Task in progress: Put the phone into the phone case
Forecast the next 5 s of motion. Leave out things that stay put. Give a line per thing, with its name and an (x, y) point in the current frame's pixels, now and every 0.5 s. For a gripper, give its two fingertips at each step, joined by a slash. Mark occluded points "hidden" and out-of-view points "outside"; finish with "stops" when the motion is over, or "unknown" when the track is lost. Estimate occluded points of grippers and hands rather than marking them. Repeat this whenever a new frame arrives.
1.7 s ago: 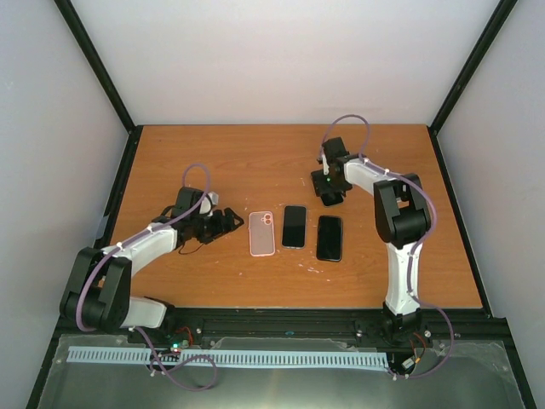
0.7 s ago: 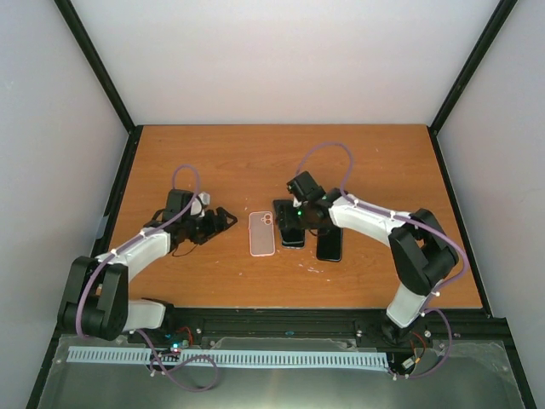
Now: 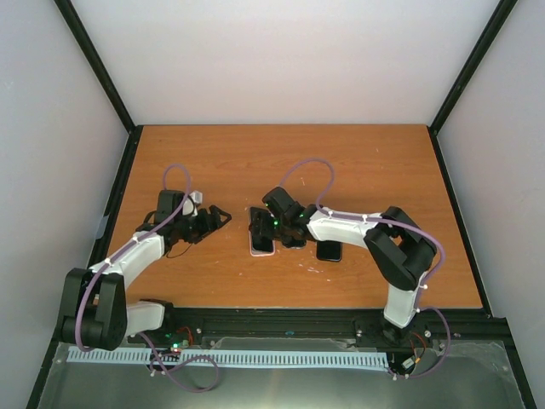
robot's left gripper: (213, 228)/(229, 217) (215, 230)/(230, 220) (220, 230)/(233, 221) (224, 233)/(236, 224) (229, 227)/(238, 220) (233, 227)/(240, 221) (238, 230)/(245, 226) (242, 226)/(245, 224) (240, 226)/(248, 223) (238, 217)/(243, 215) (243, 218)/(245, 218)
robot's right gripper: (250, 228)/(270, 232) (248, 230)/(268, 235) (250, 229)/(269, 234) (248, 226)/(272, 231) (266, 226)/(280, 229) (261, 230)/(275, 232) (252, 231)/(266, 234) (252, 228)/(264, 232) (255, 227)/(266, 230) (259, 224)/(269, 228) (256, 221)/(265, 224)

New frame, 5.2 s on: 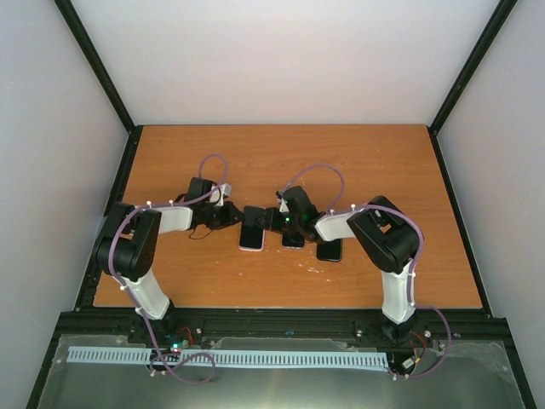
black smartphone: (253, 228) (251, 229) (250, 229) (249, 230) (247, 232) (246, 233) (247, 233) (250, 237) (254, 224) (256, 216) (258, 218)
pink phone case: (253, 229) (252, 230) (250, 231) (250, 231) (248, 232) (248, 233) (249, 233) (251, 237) (254, 224) (256, 216) (258, 218)
robot's left gripper: (243, 218)/(245, 217) (235, 224)/(244, 220) (238, 229)/(244, 227) (238, 232)/(243, 229) (240, 239)/(245, 235) (239, 240)/(244, 236) (239, 240)/(244, 237) (241, 242)/(247, 238) (235, 206)/(247, 201) (239, 201)/(242, 202) (241, 201)/(240, 202)
robot's right gripper: (255, 220)/(264, 223) (255, 224)/(266, 227) (250, 226)/(262, 231) (249, 224)/(260, 229) (249, 222)/(259, 229) (247, 221)/(255, 227) (248, 226)/(255, 231) (251, 238)/(253, 239) (258, 229)/(259, 230) (258, 218)/(258, 218) (262, 222)/(262, 222)

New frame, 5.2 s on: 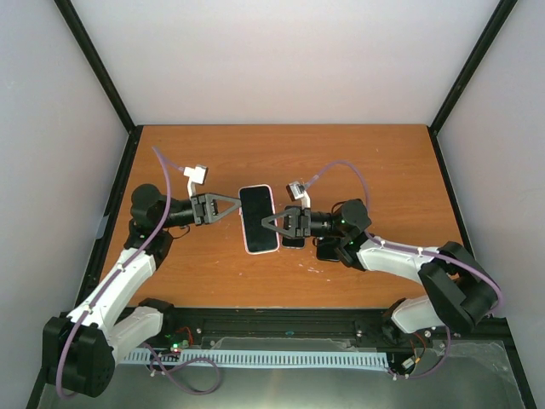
black smartphone: (259, 219) (257, 221) (256, 220) (256, 221) (255, 221) (254, 211) (254, 199) (254, 200) (256, 208) (260, 221) (259, 224)
pink phone case: (259, 219) (257, 221) (256, 220) (256, 221) (255, 221) (254, 211) (254, 199) (254, 200) (256, 208) (260, 221) (259, 224)
robot's left gripper: (240, 201)/(240, 201) (240, 202)/(240, 202) (239, 201)/(240, 200) (239, 197)/(240, 196) (239, 199)/(240, 198) (238, 205)/(242, 202) (239, 214)/(240, 212) (239, 215)/(241, 213) (234, 205)/(239, 203) (233, 192)/(238, 196) (237, 195)/(241, 198)
robot's right gripper: (262, 222)/(261, 222) (261, 223)/(260, 224) (259, 222)/(259, 222) (259, 223)/(258, 223) (257, 225)/(257, 226) (257, 214)/(256, 214) (256, 200)/(256, 201) (257, 201)/(258, 202) (257, 212)/(258, 212) (263, 227)/(263, 226) (261, 227)/(262, 226)

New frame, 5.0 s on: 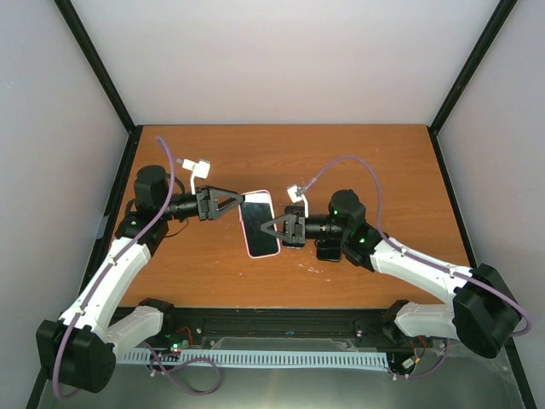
robot's left gripper: (237, 195)/(241, 198) (238, 195)/(239, 196) (230, 190)/(237, 193) (206, 180)/(228, 185) (197, 185)/(222, 190) (192, 188)/(219, 191) (190, 188)/(217, 190) (192, 189)/(219, 190) (196, 193)/(221, 193) stops
robot's right gripper: (262, 227)/(262, 226) (258, 227)/(259, 227) (255, 225)/(257, 225) (256, 229)/(258, 230) (253, 231)/(255, 232) (252, 233)/(257, 235) (253, 227)/(267, 233) (307, 226)/(311, 227) (336, 247)/(336, 247) (340, 257)/(341, 257) (338, 238)/(341, 239)

